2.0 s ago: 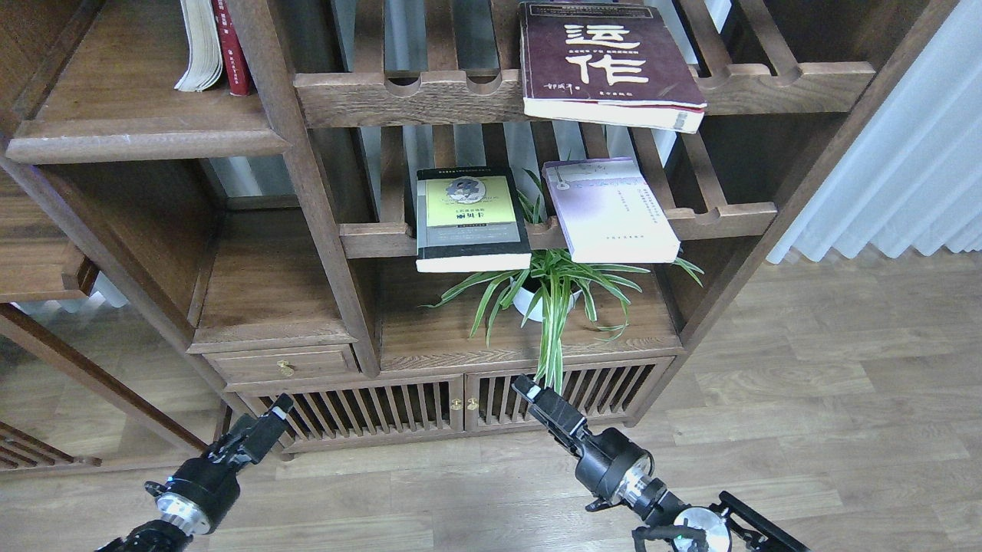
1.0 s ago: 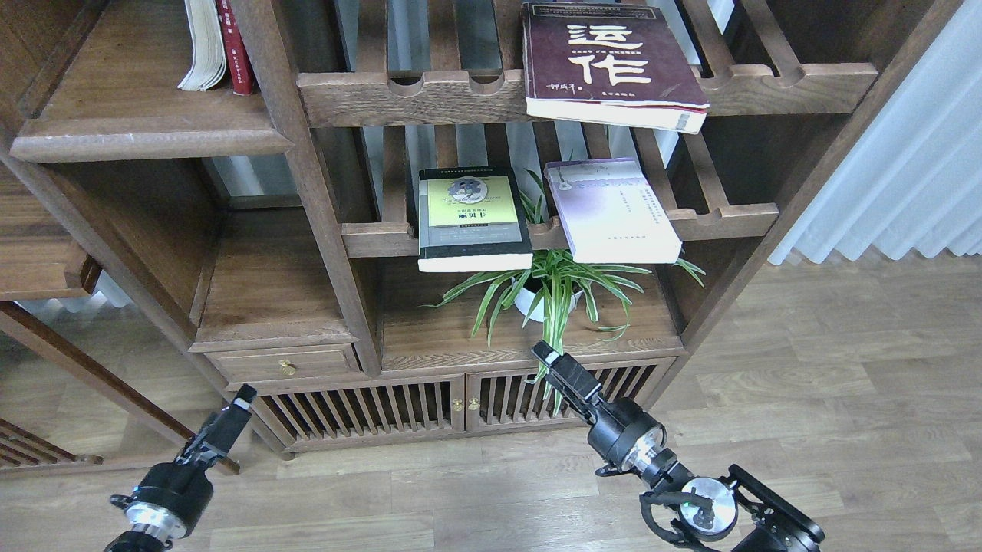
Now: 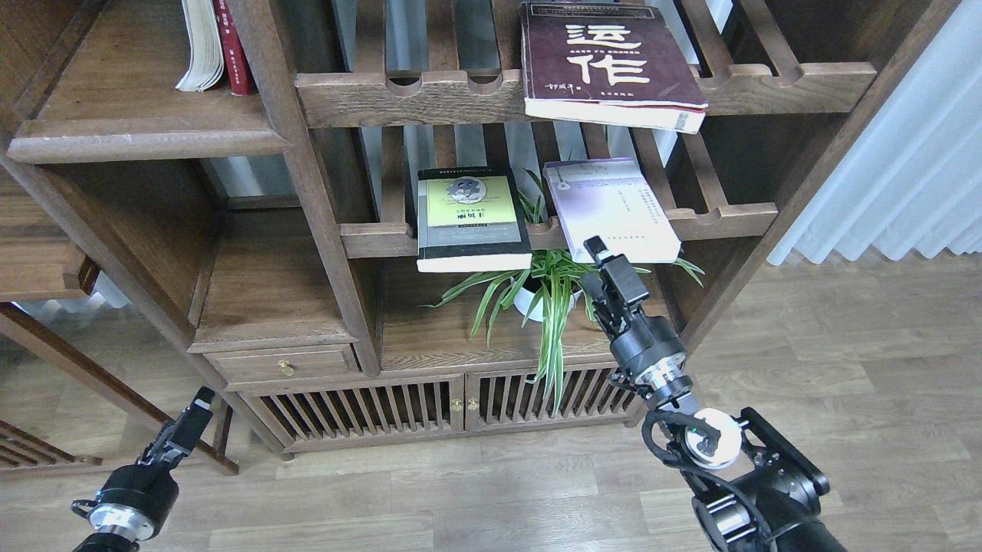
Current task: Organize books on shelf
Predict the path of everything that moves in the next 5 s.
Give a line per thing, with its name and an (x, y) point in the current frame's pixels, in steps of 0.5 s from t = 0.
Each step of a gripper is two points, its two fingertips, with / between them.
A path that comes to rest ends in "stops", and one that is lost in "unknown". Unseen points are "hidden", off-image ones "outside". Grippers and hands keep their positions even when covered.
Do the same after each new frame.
pale lavender book: (611, 212) (611, 212) (611, 212) (614, 262) (534, 408) (477, 480) (461, 491) (459, 493) (459, 493) (459, 489) (408, 461)
robot's left gripper: (170, 388)/(226, 422) (154, 390)/(213, 421) (139, 395)/(201, 424) (138, 410)/(199, 439) (219, 428)/(271, 464) (294, 430)/(341, 477) (356, 467)/(400, 517) (379, 466)/(412, 498) (392, 464)/(422, 493) (406, 474)/(409, 477) (363, 423)/(366, 426)
robot's right gripper: (615, 243)/(557, 268) (639, 245)/(587, 258) (632, 236)/(630, 237) (626, 300)/(623, 301) (583, 444)/(580, 446) (499, 511)/(495, 515) (496, 513)/(491, 518) (494, 514)/(489, 519) (494, 515)/(489, 520) (494, 514)/(488, 520) (508, 505)/outside

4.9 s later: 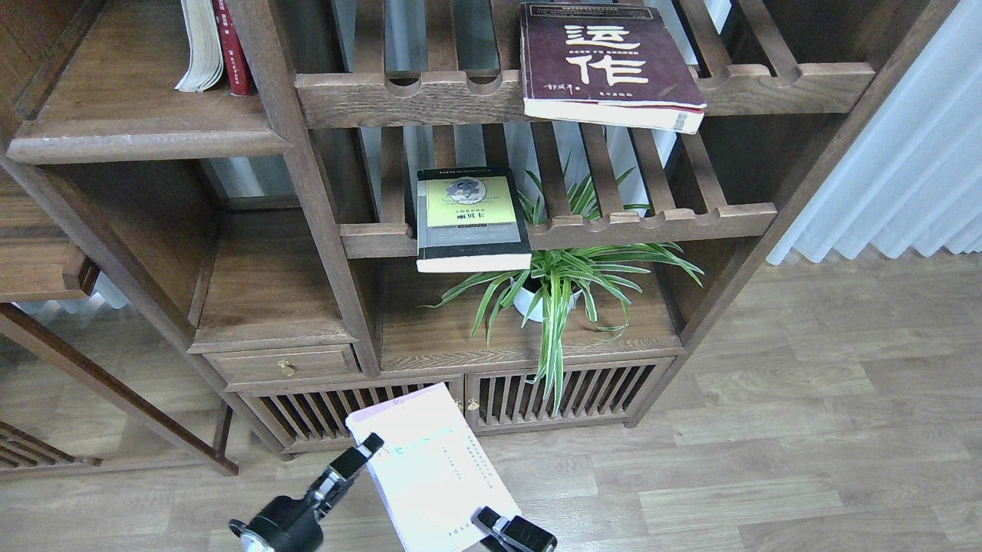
pale lavender book: (433, 474) (299, 406) (186, 274) (105, 148) (46, 44) (71, 24) (100, 10) (123, 6) hidden hidden (157, 15)
robot's left gripper: (385, 443)/(388, 446) (255, 367)/(258, 369) (122, 209)/(126, 211) outside outside outside outside outside outside outside outside
robot's right gripper: (508, 505)/outside (510, 506)/outside (517, 513)/outside (522, 510)/outside (524, 506)/outside (526, 499)/(484, 550) (526, 492)/(483, 542) (542, 417)/(495, 457) (587, 306)/(529, 329) (602, 278)/(540, 295) (601, 281)/(540, 298)

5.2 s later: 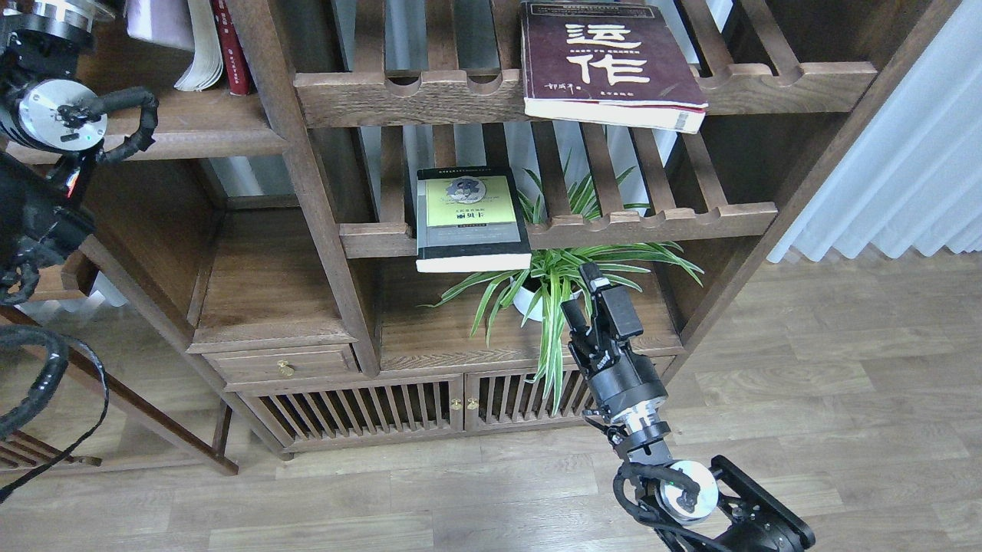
pale lavender book: (157, 15) (119, 51) stops
maroon book with large white characters: (609, 64) (609, 64) (609, 64) (609, 64) (609, 64) (609, 64) (608, 64) (616, 80) (659, 140) (730, 250) (694, 344)
robot's left gripper: outside outside outside/(105, 5) (69, 110)/(147, 181) (64, 112)/(143, 181) (46, 109)/(128, 178) (35, 102)/(120, 170) (30, 102)/(116, 170) (36, 122)/(118, 187) (76, 149)/(150, 210) (168, 274)/(226, 325)
robot's right gripper: (601, 277)/(539, 294) (596, 244)/(532, 262) (629, 238)/(563, 258) (630, 160)/(556, 190) (609, 110)/(529, 146) (613, 77)/(548, 96) (632, 85)/(588, 92) (605, 99)/(603, 99) (671, 207)/(669, 208) (757, 304)/(755, 304) (711, 383)/(709, 384)

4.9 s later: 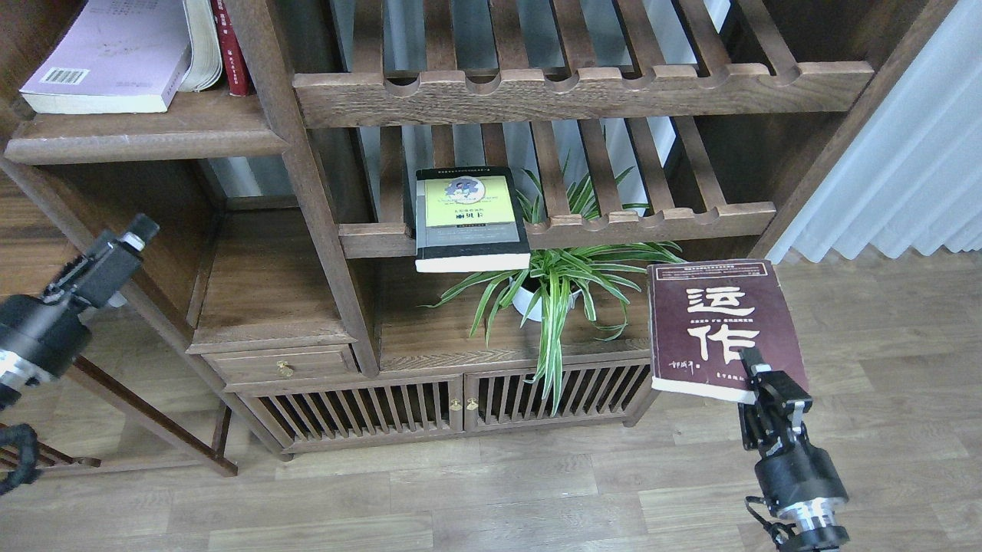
maroon book with large white characters: (724, 330) (612, 381) (481, 427) (448, 451) (429, 474) (409, 479) (290, 418) (170, 268) (95, 83) (86, 14) (64, 1)
robot's left gripper: (122, 214)/(187, 269) (261, 362)/(316, 406) (309, 408)/(363, 451) (339, 434)/(389, 477) (378, 452)/(410, 480) (386, 469)/(390, 472) (263, 396)/(267, 398) (127, 217)/(130, 220) outside outside outside
robot's right gripper: (735, 361)/(733, 362) (630, 429)/(628, 430) (504, 443)/(502, 445) (475, 468)/(473, 470) (457, 489)/(455, 491) (457, 491)/(454, 495) (484, 491)/(435, 547) (488, 496)/(440, 550) (491, 495)/(443, 550) stops

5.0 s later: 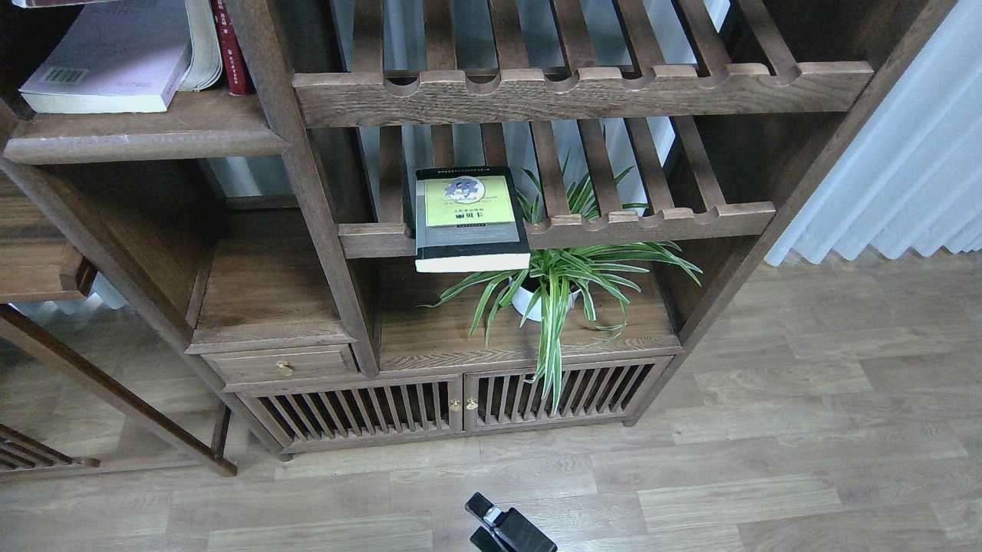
maroon book with large white characters: (61, 0) hidden (147, 23) (156, 42) stops
robot's left gripper: outside outside outside outside outside (114, 110)/(169, 192) (62, 329)/(101, 393) (65, 372)/(102, 435) (71, 370)/(109, 432) stops
robot's right gripper: (494, 492)/(446, 546) (494, 489)/(446, 542) (494, 482)/(446, 535) (494, 479)/(446, 532) (499, 443)/(451, 494) (471, 387)/(425, 443) (499, 293)/(448, 335) (482, 253)/(433, 297) (499, 243)/(459, 277) (499, 248)/(478, 264) (492, 250)/(489, 253)

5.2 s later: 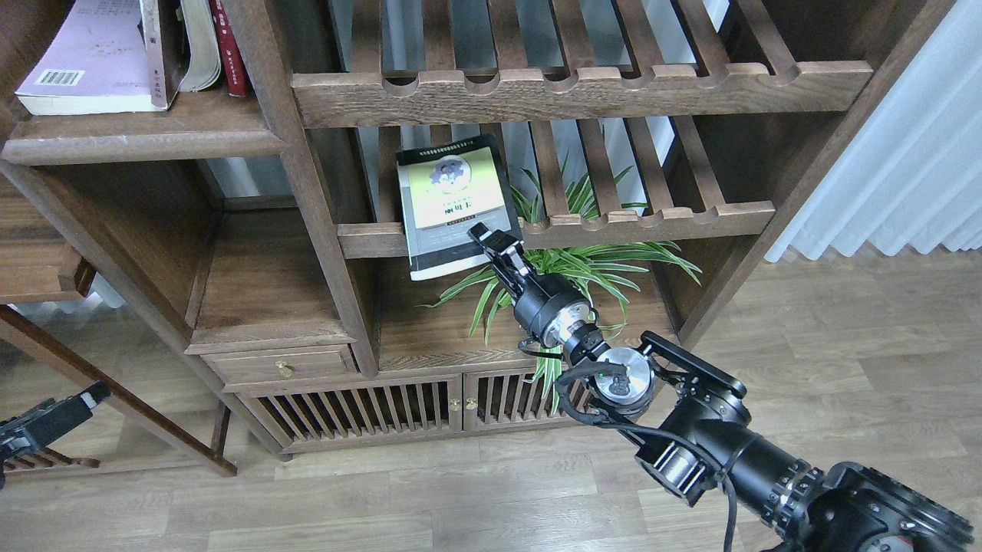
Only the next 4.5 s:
black and yellow-green book: (459, 207) (407, 295) (422, 403) (394, 422) (383, 437) (380, 442) (285, 362) (190, 235) (106, 100) (46, 3)
robot's left gripper: (71, 367)/(110, 428) (126, 378)/(168, 434) (221, 383)/(274, 430) (282, 384)/(335, 430) (335, 407)/(376, 448) (366, 416)/(371, 420) (301, 349)/(305, 353) (76, 45)/(84, 51) outside outside
robot's right gripper: (479, 236)/(475, 238) (453, 343)/(451, 345) (454, 432)/(452, 435) (418, 450)/(416, 453) (417, 464)/(415, 467) (415, 475)/(413, 479) (439, 453)/(403, 523) (455, 442)/(418, 509) stops

